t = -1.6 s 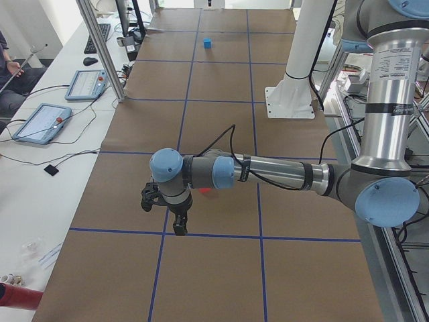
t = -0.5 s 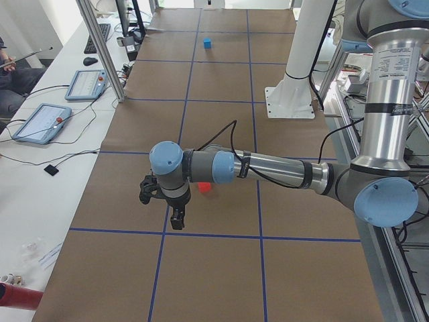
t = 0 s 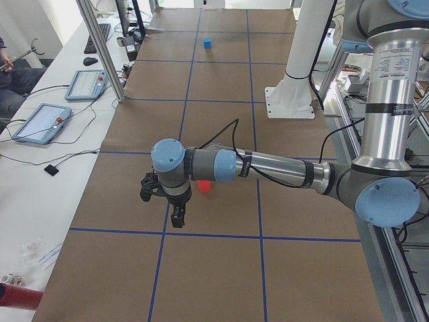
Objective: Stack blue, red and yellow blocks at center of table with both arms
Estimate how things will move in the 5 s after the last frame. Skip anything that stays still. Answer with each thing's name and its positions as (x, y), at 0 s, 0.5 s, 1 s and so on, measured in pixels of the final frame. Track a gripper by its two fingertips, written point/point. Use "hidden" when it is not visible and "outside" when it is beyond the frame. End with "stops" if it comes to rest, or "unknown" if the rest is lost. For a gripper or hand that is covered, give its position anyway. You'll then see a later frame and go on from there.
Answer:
blue block: (207, 44) (207, 44) (207, 44) (207, 44) (207, 44) (207, 44) (204, 41) (200, 45) (199, 66) (201, 78) (202, 90)
robot's left gripper: (182, 224)/(186, 200) (182, 224)/(187, 201) (182, 224)/(187, 201) (182, 224)/(187, 200) (182, 224)/(187, 200) (182, 223)/(187, 200) (182, 222)/(187, 199) (180, 217)/(185, 194) (178, 209)/(185, 187) stops
robot's right gripper: (207, 6)/(206, 1) (205, 24)/(203, 18) (205, 36)/(203, 30) (208, 43)/(206, 36) (209, 44)/(207, 38) (210, 46)/(208, 40) (209, 45)/(208, 41) (200, 42)/(198, 39) (200, 67)/(200, 62) (204, 88)/(204, 83) (205, 96)/(205, 91)

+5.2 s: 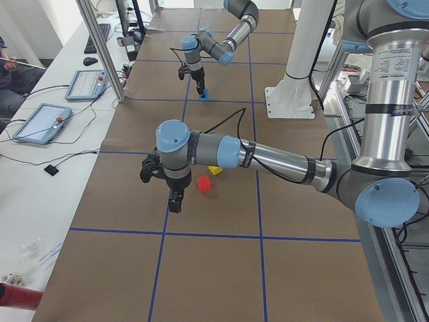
red block: (204, 184) (204, 184) (204, 184) (204, 184) (204, 184) (204, 184) (204, 184) (204, 184) (204, 184) (203, 169) (201, 135)
robot's left gripper: (178, 210)/(185, 187) (178, 209)/(185, 187) (179, 195)/(184, 173) (194, 184)/(191, 166) (207, 183)/(202, 167) (207, 188)/(204, 172) (205, 186)/(201, 171) (204, 189)/(200, 174) (203, 190)/(200, 175) (204, 185)/(202, 176) (199, 152)/(198, 145)
robot's right gripper: (205, 98)/(206, 93) (205, 101)/(206, 92) (199, 91)/(200, 82) (191, 63)/(193, 56) (190, 53)/(190, 46) (190, 53)/(190, 46) (190, 53)/(190, 46) (191, 54)/(191, 47) (192, 56)/(192, 48) (191, 55)/(192, 48) (190, 52)/(191, 45)

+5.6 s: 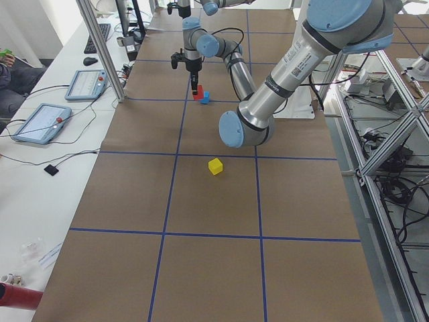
robot's left gripper: (196, 95)/(196, 90) (196, 88)/(197, 83) (199, 89)/(200, 84) (202, 92)/(204, 87) (201, 92)/(203, 87) (199, 92)/(201, 87) (199, 92)/(201, 86) (199, 91)/(202, 82) (190, 89)/(194, 80) (205, 130)/(207, 118) (213, 150)/(208, 138)
robot's right gripper: (188, 38)/(189, 31) (193, 21)/(193, 15) (199, 13)/(199, 7) stops

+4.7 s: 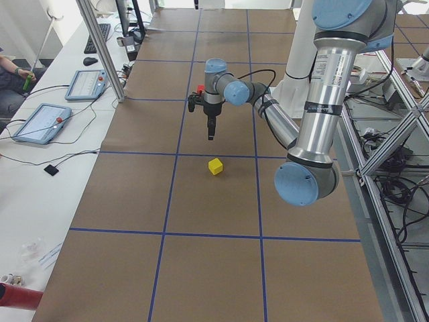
yellow block: (215, 166) (215, 166) (215, 166) (215, 166) (215, 166) (215, 165) (215, 164) (213, 146) (209, 115) (206, 83) (204, 81)
robot's left gripper: (210, 140)/(211, 128) (212, 155)/(206, 142) (212, 163)/(205, 151) (216, 167)/(209, 155) (218, 170)/(211, 157) (217, 172)/(210, 160) (217, 170)/(213, 162) (218, 155)/(216, 148) (210, 111)/(209, 104) (205, 86)/(206, 80) (203, 82)/(204, 76)

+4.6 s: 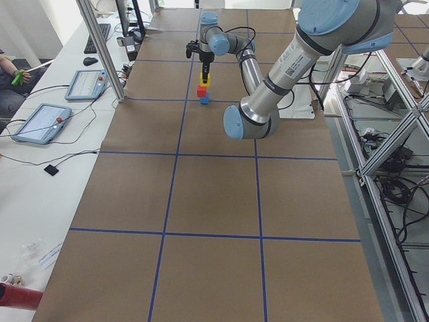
robot's left gripper: (205, 84)/(206, 78) (203, 82)/(204, 77) (202, 85)/(203, 80) (203, 85)/(204, 80) (203, 86)/(204, 80) (202, 86)/(203, 80) (202, 86)/(203, 81) (202, 87)/(204, 77) (195, 79)/(197, 68) (189, 113)/(193, 101) (177, 180)/(186, 162)
robot's right gripper: (200, 10)/(200, 4) (200, 9)/(200, 4) (200, 9)/(200, 4) (200, 9)/(200, 4) (200, 9)/(200, 4) (200, 9)/(200, 4) (199, 9)/(200, 4) (199, 9)/(200, 4) (200, 7)/(200, 1) (204, 5)/outside (209, 6)/(209, 1)

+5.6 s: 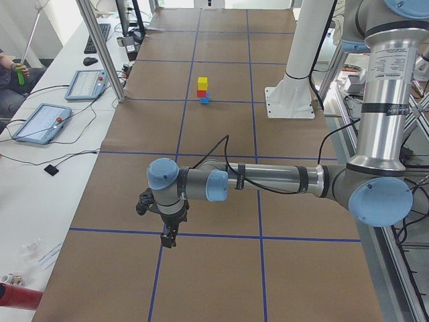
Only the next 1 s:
robot's left gripper: (173, 244)/(184, 221) (174, 246)/(183, 222) (179, 237)/(186, 214)

